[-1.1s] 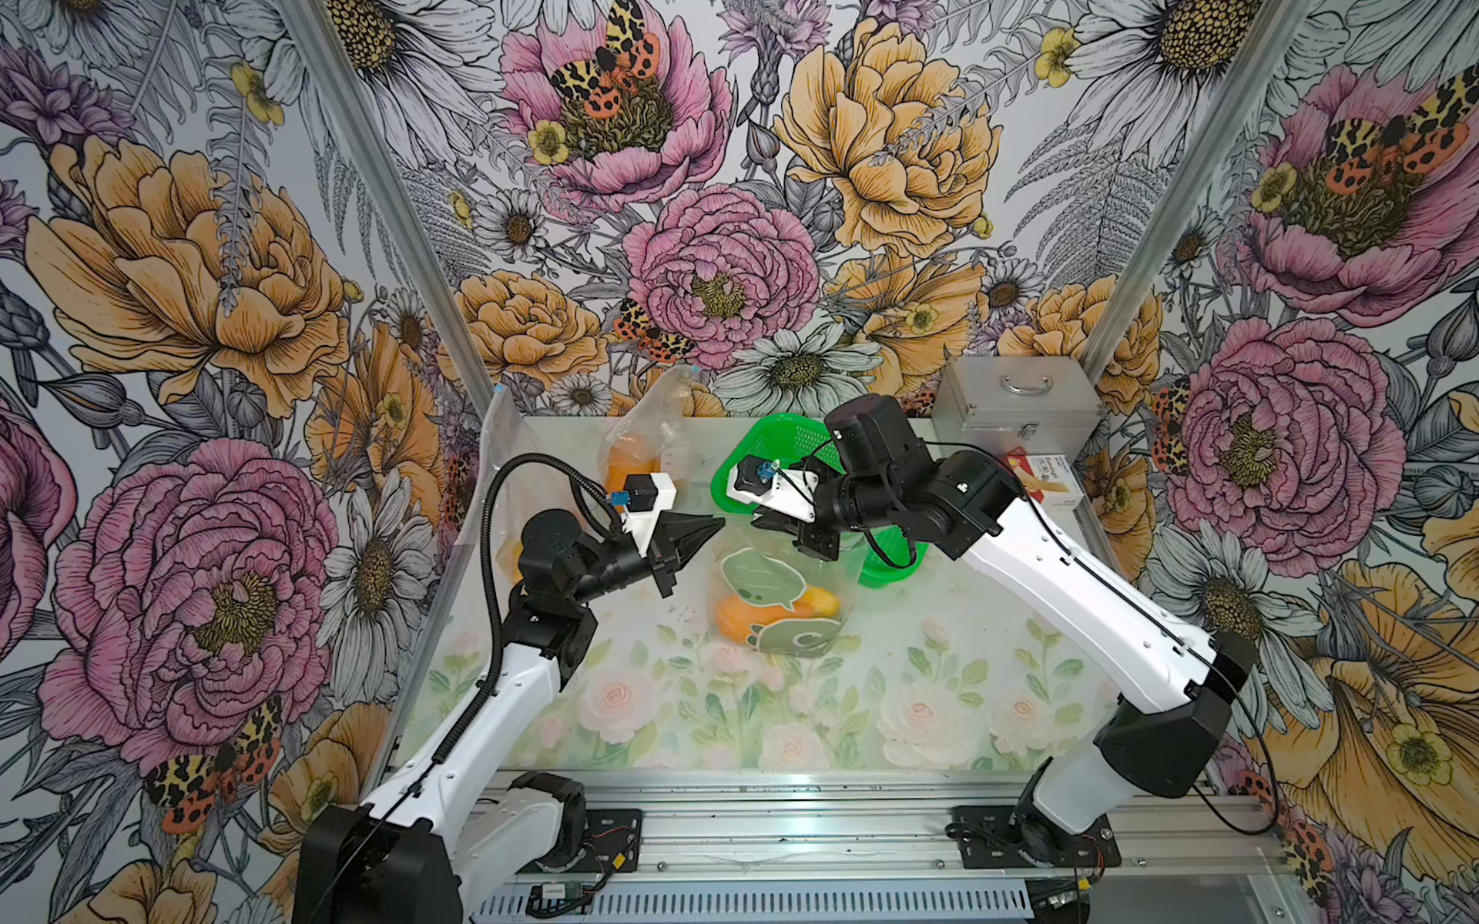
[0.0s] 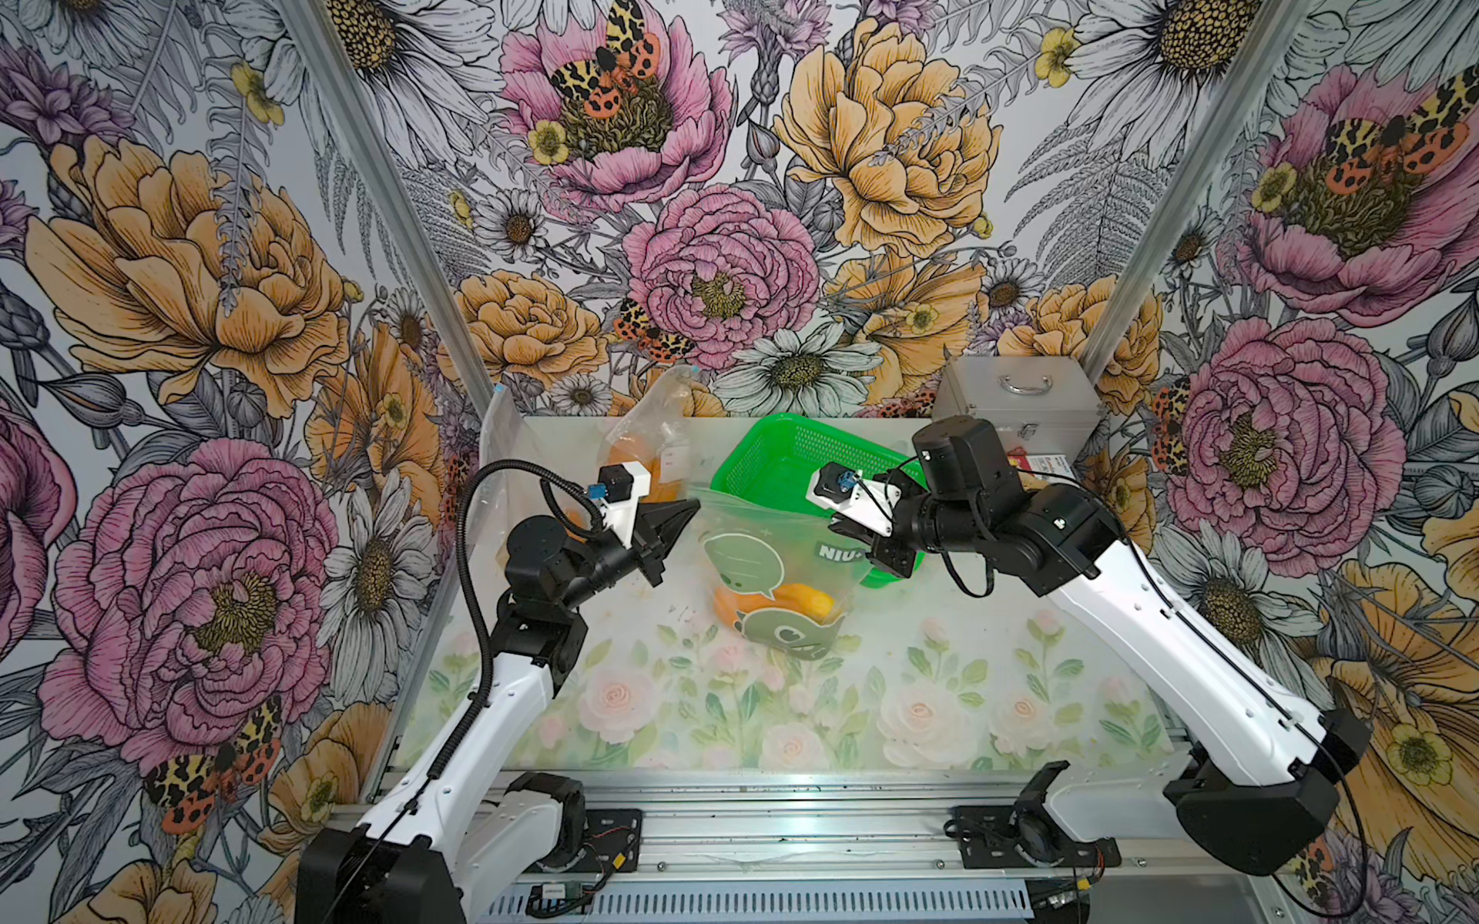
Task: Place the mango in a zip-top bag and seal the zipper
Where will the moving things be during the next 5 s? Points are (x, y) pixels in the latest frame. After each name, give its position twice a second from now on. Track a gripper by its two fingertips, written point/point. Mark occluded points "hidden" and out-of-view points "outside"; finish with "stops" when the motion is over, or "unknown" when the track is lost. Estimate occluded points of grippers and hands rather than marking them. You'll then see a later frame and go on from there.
clear zip-top bag with green print: (779, 573) (774, 570) (770, 569) (765, 566) (757, 561) (759, 548) (767, 539) stops
orange-yellow mango: (776, 608) (768, 604) (764, 603) (756, 602) stops
robot's left gripper: (696, 502)/(696, 502) (684, 498)/(684, 498) (677, 494)/(677, 494) (670, 490)/(670, 490) (646, 479)/(646, 479) (679, 468)/(679, 468) (695, 456)/(705, 459) (640, 452)/(694, 467) (597, 537)/(658, 536) (589, 558)/(650, 558) (586, 546)/(642, 549)
robot's right gripper: (834, 525)/(836, 520) (851, 528)/(853, 524) (865, 522)/(866, 518) (856, 523)/(858, 520) (826, 505)/(829, 502) (837, 496)/(839, 493) (853, 483)/(857, 480) (844, 490)/(897, 452) (915, 529)/(983, 520) (980, 569)/(1047, 585) (1001, 552)/(1066, 574)

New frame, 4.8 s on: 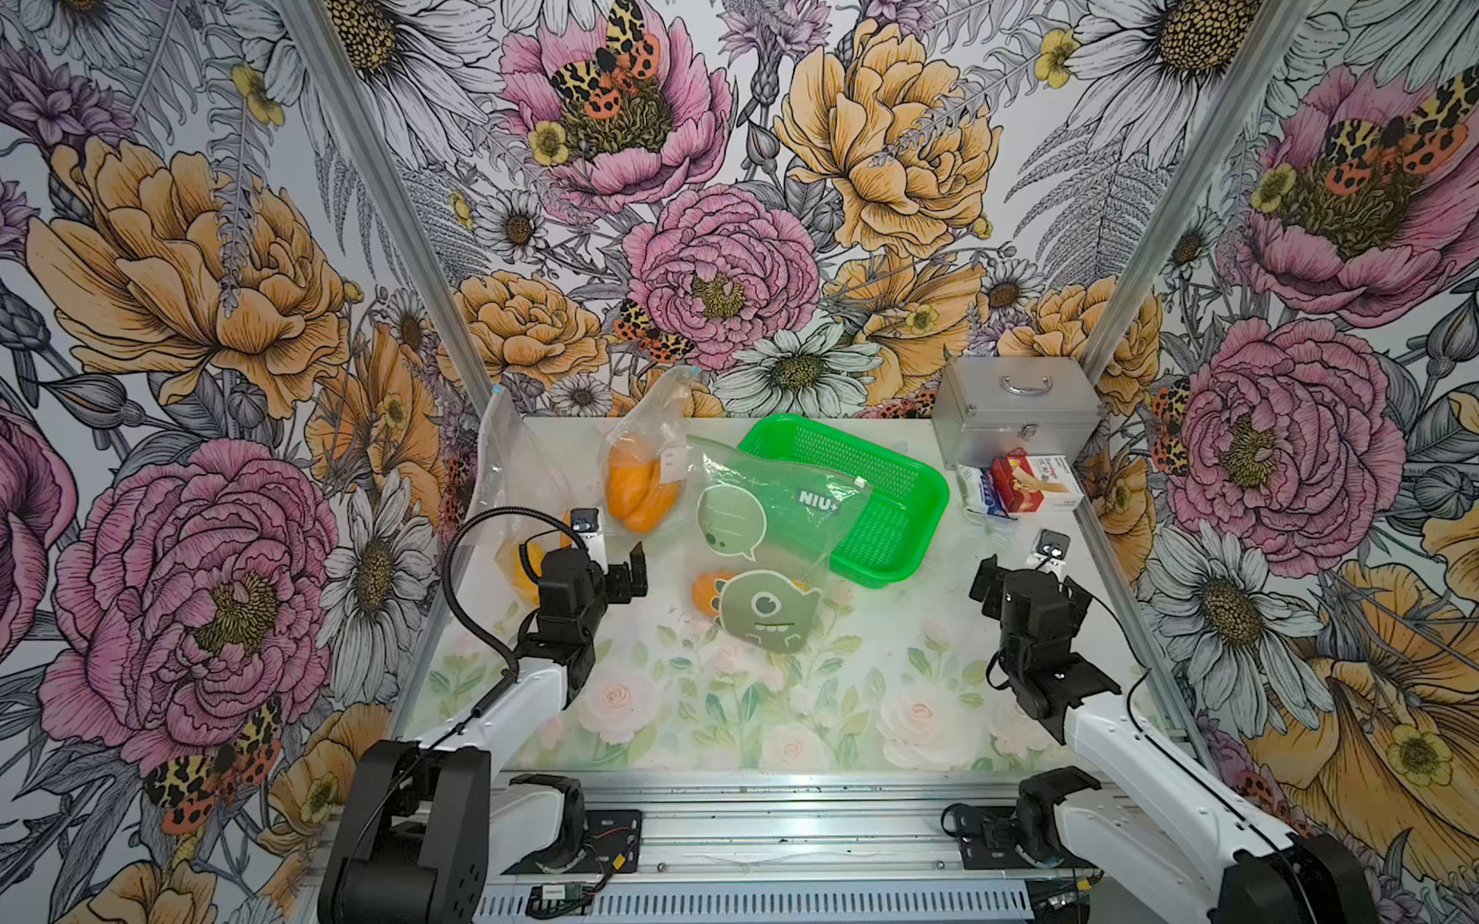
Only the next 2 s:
robot's right gripper: (996, 558)/(1061, 580) (1006, 558)/(1069, 579) (992, 548)/(1053, 565) (976, 537)/(1035, 549) (976, 533)/(1035, 545)

